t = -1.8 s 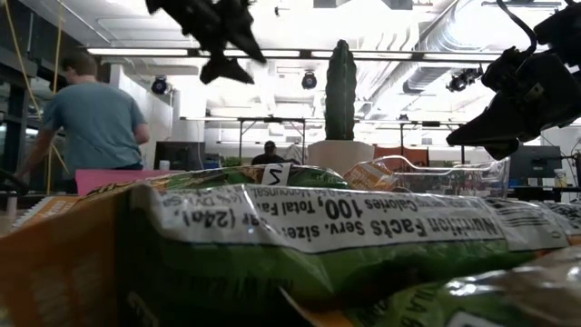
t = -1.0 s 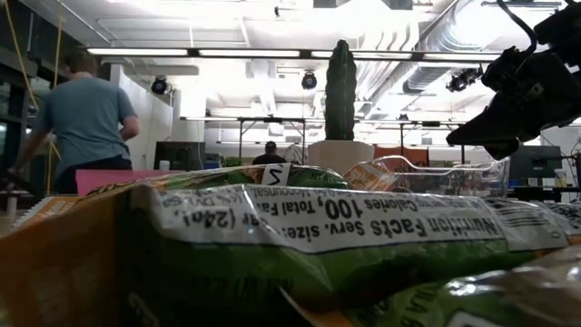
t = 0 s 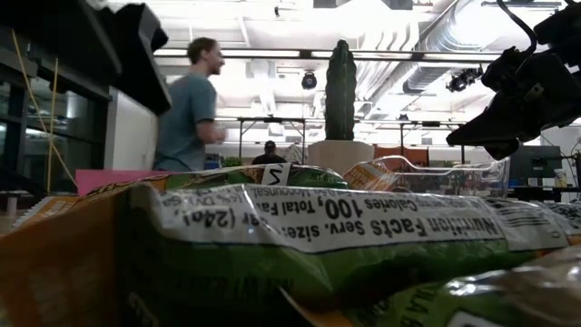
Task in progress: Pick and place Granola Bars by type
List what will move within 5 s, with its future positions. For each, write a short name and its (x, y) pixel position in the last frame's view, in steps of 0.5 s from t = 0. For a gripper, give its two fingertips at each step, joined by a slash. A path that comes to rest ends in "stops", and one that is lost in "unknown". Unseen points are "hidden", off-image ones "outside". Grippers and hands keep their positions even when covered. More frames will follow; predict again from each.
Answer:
green granola bar: hidden hidden hidden hidden hidden hidden (238, 163) (280, 59) hidden hidden hidden
green and orange chocolate chip granola bar: (211, 202) (211, 202) (210, 202) (209, 202) (206, 203) (198, 206) (188, 208) stops
green granola bar with nutrition label: (286, 254) (286, 254) (286, 254) (288, 254) (297, 255) (331, 257) (309, 258) stops
green granola bar with 100 CAL badge: (472, 298) (472, 298) (473, 298) (474, 298) (490, 300) (531, 302) (508, 291) (504, 289) stops
robot's left gripper: (160, 106)/(109, 74) (153, 159)/(97, 153) (166, 192)/(125, 208) (184, 228)/(147, 238) (167, 238)/(127, 244) (134, 246)/(114, 247) (164, 203)/(152, 205) (241, 96)/(238, 96) outside outside (263, 6)/(270, 5)

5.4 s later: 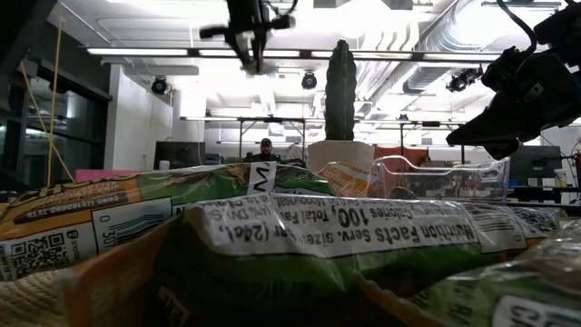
green granola bar: (259, 68) (266, 144) hidden hidden hidden hidden hidden hidden hidden hidden hidden
robot's left gripper: (251, 73)/(257, 72) (262, 145)/(268, 143) (252, 172)/(259, 171) (254, 190)/(261, 189) (252, 195)/(265, 193) (247, 155)/(269, 150) (243, 72)/(252, 55) outside outside (179, 37)/outside (115, 122)/(96, 48)

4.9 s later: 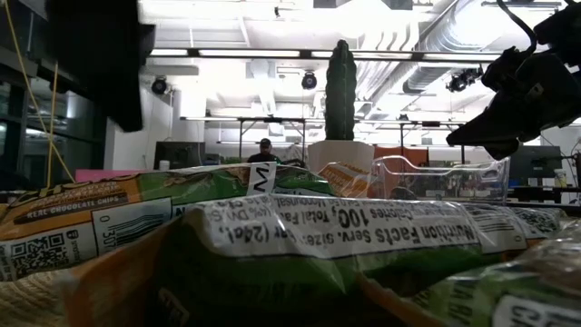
green and orange chocolate chip granola bar: (186, 209) (186, 209) (186, 210) (183, 213) (183, 205) (180, 151) (177, 109) hidden hidden hidden hidden
green granola bar with nutrition label: (304, 259) (304, 259) (304, 259) (304, 259) (306, 259) (313, 262) (320, 264) stops
robot's left gripper: (129, 125)/(122, 71) (54, 131)/outside (95, 187)/(24, 155) (79, 237)/outside (70, 236)/(16, 235) (3, 246)/outside (112, 84)/(100, 72) outside outside outside outside

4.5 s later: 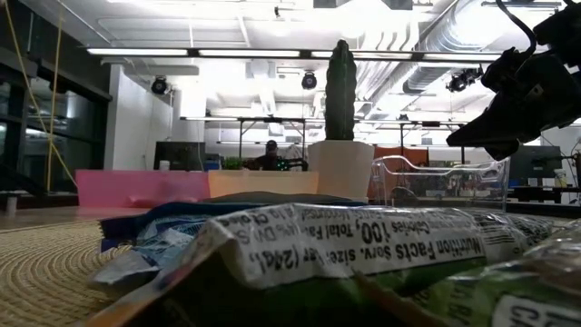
green and orange chocolate chip granola bar: hidden hidden hidden (275, 56) (275, 127) (271, 148) hidden hidden hidden hidden hidden
robot's left gripper: outside outside outside (265, 60)/(270, 57) (267, 131)/(272, 128) (260, 159)/(266, 156) (244, 175)/(250, 173) (239, 181)/(251, 176) (255, 175)/(269, 166) (264, 117)/(273, 102) (262, 30)/(264, 3)

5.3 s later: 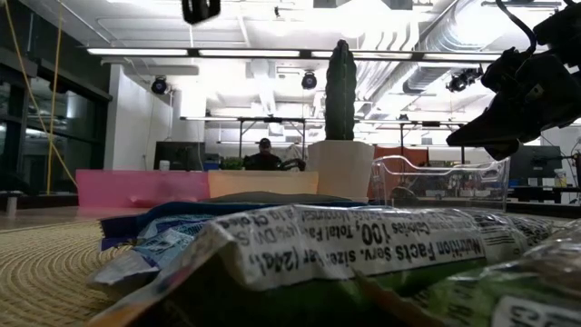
purple granola bar: (276, 211) (276, 211) (276, 211) (276, 211) (276, 211) (276, 211) (281, 211) (293, 185) (318, 144) hidden hidden
green granola bar with nutrition label: (320, 264) (320, 264) (320, 264) (320, 264) (320, 264) (320, 264) (325, 267) (301, 267) (287, 267) stops
green granola bar with 100 CAL badge: (504, 289) (504, 289) (504, 289) (504, 289) (504, 289) (504, 289) (510, 289) (489, 283) (477, 280) stops
robot's left gripper: outside outside (172, 24)/outside (203, 142)/(173, 137) (231, 177)/(204, 176) (236, 211)/(200, 225) (241, 228)/(211, 246) (226, 233)/(216, 238) (291, 127)/(287, 123) outside outside

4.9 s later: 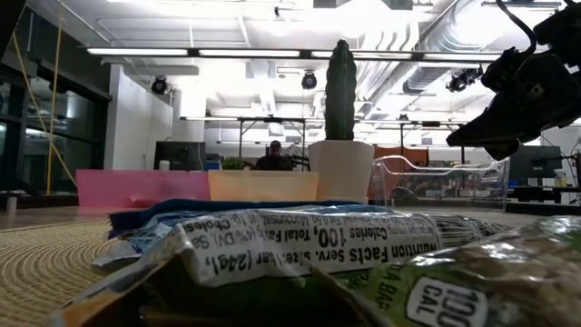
robot's left gripper: outside outside outside (441, 14)/(447, 8) outside outside outside outside outside stops
robot's right gripper: (449, 142)/(449, 142) (449, 142)/(449, 142) (449, 142)/(449, 142) (449, 142)/(449, 142) (449, 142)/(449, 142) (449, 142)/(449, 142) (446, 136)/(446, 136) (438, 81)/(438, 81) (442, 14)/(442, 14) outside outside

